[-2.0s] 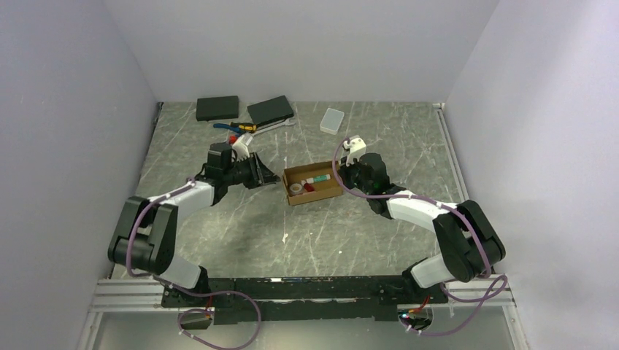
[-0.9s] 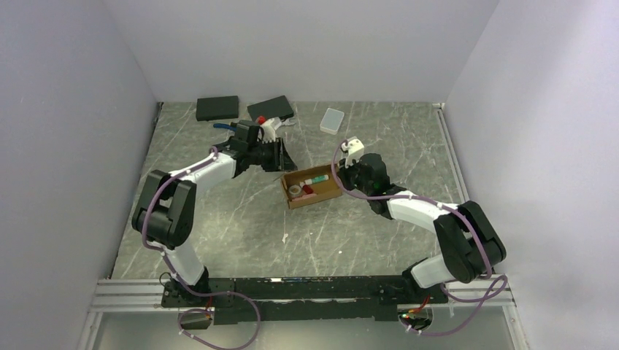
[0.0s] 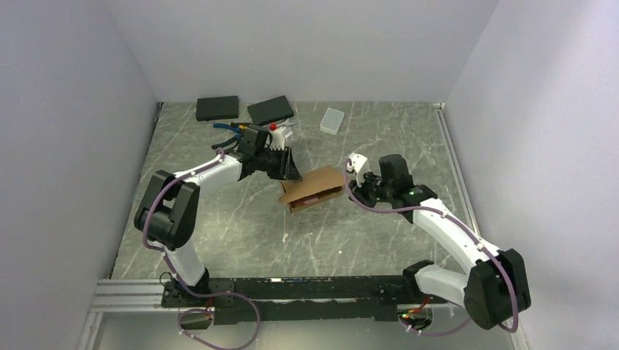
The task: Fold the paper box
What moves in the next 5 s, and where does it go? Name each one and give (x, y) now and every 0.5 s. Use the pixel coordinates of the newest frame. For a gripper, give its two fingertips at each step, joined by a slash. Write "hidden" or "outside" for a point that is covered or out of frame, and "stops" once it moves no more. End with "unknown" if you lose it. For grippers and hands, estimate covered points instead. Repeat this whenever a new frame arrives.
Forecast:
robot's left gripper: (297, 178)/(302, 179) (299, 188)/(304, 189) (297, 188)/(303, 188) (271, 192)/(290, 193) (270, 202)/(285, 196) (276, 204)/(289, 192) (290, 209)/(300, 195) (293, 205)/(300, 190) (298, 201)/(300, 191) stops
robot's right gripper: (350, 197)/(352, 194) (353, 199)/(354, 195) (336, 190)/(338, 187) (338, 178)/(345, 174) (335, 178)/(339, 176) (338, 174)/(339, 174) (339, 173)/(340, 173) (342, 172)/(342, 172) (340, 173)/(342, 173) (344, 162)/(354, 157) (336, 217)/(332, 188)

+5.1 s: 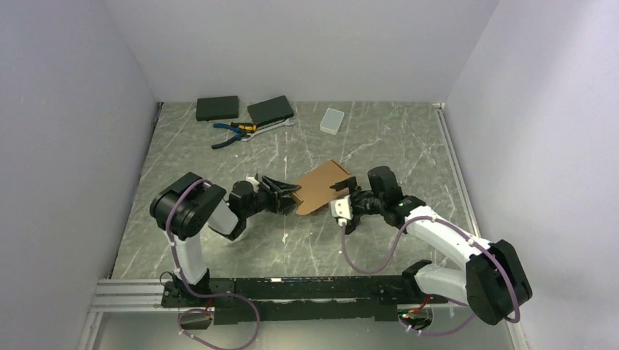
brown cardboard box: (323, 188) (328, 187) (328, 185) (325, 182) (311, 173) (321, 190) (324, 196) (325, 199) stops
robot's left gripper: (300, 198)/(300, 187) (303, 197)/(303, 186) (304, 195)/(304, 183) (299, 197)/(298, 177) (262, 183)/(273, 170) (251, 196)/(267, 186) (258, 200)/(274, 190) (266, 202)/(281, 192) (273, 204)/(289, 195) (284, 199)/(291, 197) (291, 194)/(294, 193)
robot's right gripper: (335, 216)/(330, 188) (330, 202)/(326, 179) (327, 193)/(325, 182) (328, 193)/(327, 182) (324, 183)/(327, 170) (320, 193)/(324, 188) (322, 193)/(326, 196) (323, 193)/(330, 199) (329, 189)/(340, 192) (347, 174)/(348, 174) (335, 197)/(335, 197)

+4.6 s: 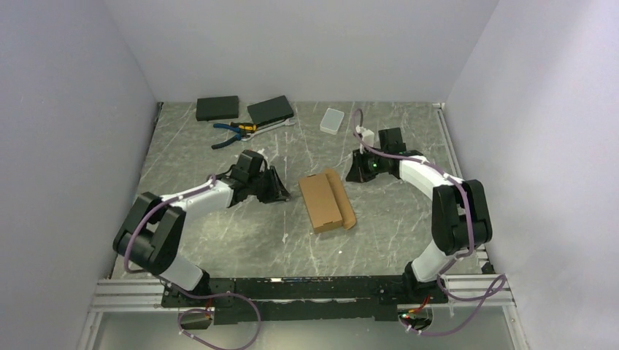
robot's left gripper: (286, 198)/(290, 196) (293, 192)/(296, 190) (290, 175)/(293, 174) (263, 169)/(280, 163) (275, 188)/(284, 186) (283, 203)/(289, 202) (287, 202)/(293, 201) (274, 196)/(289, 193) (270, 198)/(289, 193) (276, 202)/(293, 198) (282, 203)/(297, 198)
robot's right gripper: (346, 179)/(346, 179) (332, 199)/(332, 199) (327, 199)/(327, 199) (338, 177)/(338, 177) (338, 209)/(338, 208) (331, 206)/(331, 206) (324, 203)/(324, 203) (328, 195)/(328, 194) (339, 228)/(333, 211) (336, 234)/(331, 224) (334, 230)/(332, 226)

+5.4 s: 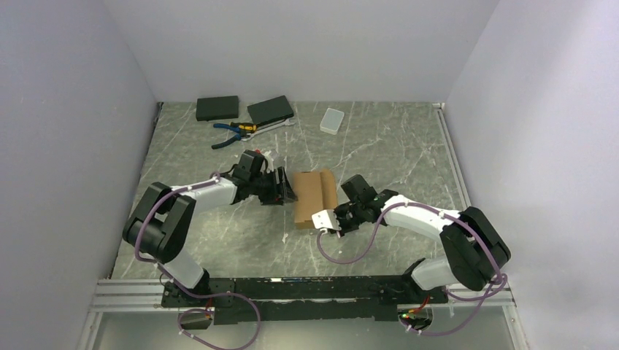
robot's right gripper: (332, 228)/(332, 228) (330, 226)/(330, 226) (329, 223)/(329, 223) (329, 222)/(329, 222) (330, 221)/(330, 221) (329, 221)/(329, 221) (327, 222)/(327, 222) (322, 225)/(322, 225) (320, 226)/(320, 224) (324, 215)/(325, 206) (341, 186)/(346, 179)

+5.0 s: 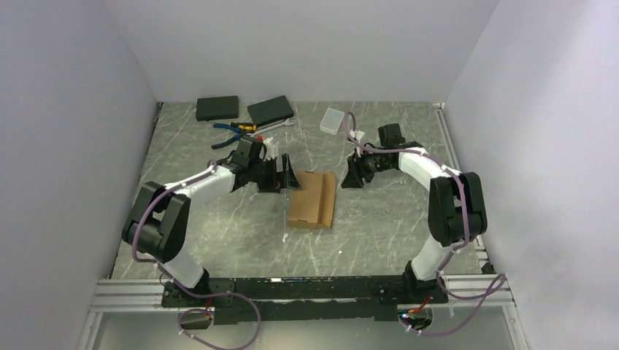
robot's left gripper: (281, 190)/(300, 187) (274, 189)/(285, 187) (283, 187)/(293, 184) (287, 189)/(297, 186) (280, 183)/(295, 178) (281, 180)/(293, 176) (286, 178)/(296, 175) stops
robot's right gripper: (341, 186)/(346, 179) (334, 178)/(334, 178) (328, 187)/(328, 187) (321, 193)/(321, 193) (336, 179)/(338, 178) (333, 177)/(337, 175) (329, 174)/(333, 172) (328, 173)/(330, 172) (327, 173)/(331, 172) (328, 175)/(330, 174) (329, 177)/(329, 177)

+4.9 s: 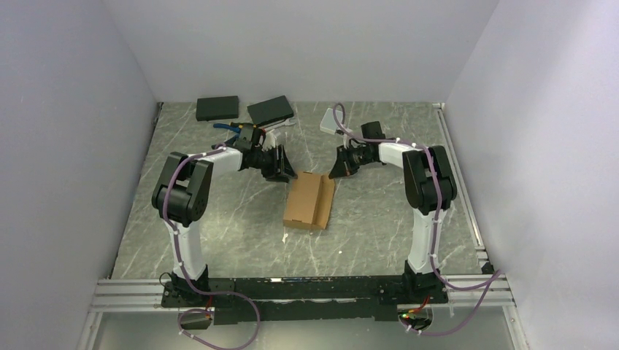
robot's right gripper: (329, 177)/(329, 177) (328, 180)/(328, 180) (328, 183)/(328, 183) (327, 185)/(328, 185) (327, 185)/(327, 185) (328, 187)/(328, 187) (327, 187)/(327, 187) (327, 189)/(327, 189) stops

